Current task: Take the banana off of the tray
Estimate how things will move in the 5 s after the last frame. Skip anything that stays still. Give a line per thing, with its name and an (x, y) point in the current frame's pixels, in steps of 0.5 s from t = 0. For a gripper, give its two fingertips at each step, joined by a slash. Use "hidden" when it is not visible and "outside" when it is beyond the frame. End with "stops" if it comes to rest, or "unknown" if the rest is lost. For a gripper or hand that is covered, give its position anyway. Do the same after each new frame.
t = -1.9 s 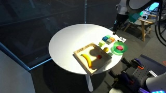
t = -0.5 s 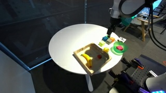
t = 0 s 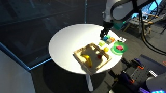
yellow banana: (88, 59) (88, 59) (88, 59) (88, 59) (88, 59) (88, 59) (88, 59) (89, 59) (90, 58) (92, 56) (94, 53)
gripper: (106, 35)/(102, 40) (101, 41)/(96, 46) (98, 45)/(93, 50) (97, 49)/(91, 54) (95, 52)/(89, 56) (93, 54)/(87, 57) (93, 54)/(87, 58) (92, 56)/(88, 58) (91, 55)/(88, 57) (92, 53)/(89, 55) (94, 51)/(92, 53)

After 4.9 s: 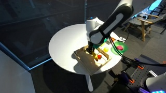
yellow banana: (94, 54) (97, 50) (100, 45) (103, 41) (102, 38) (102, 36) (100, 35) (98, 35) (97, 37) (98, 40) (99, 41)
gripper: (94, 52)/(91, 54) (96, 48)/(94, 50) (101, 42)/(98, 44) (104, 39)/(102, 40) (105, 36)/(102, 37) (103, 35)/(100, 35) (101, 34)/(99, 35) (100, 34)/(97, 35) (99, 35)/(96, 36) (99, 35)/(95, 37) (99, 35)/(94, 37)

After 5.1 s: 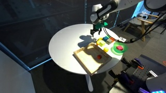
gripper: (99, 35)/(93, 37) (99, 34)/(93, 37) (101, 34)/(95, 37) (101, 32)/(95, 35) (103, 31)/(96, 34) (105, 30)/(98, 33) (107, 30)/(100, 34) stops

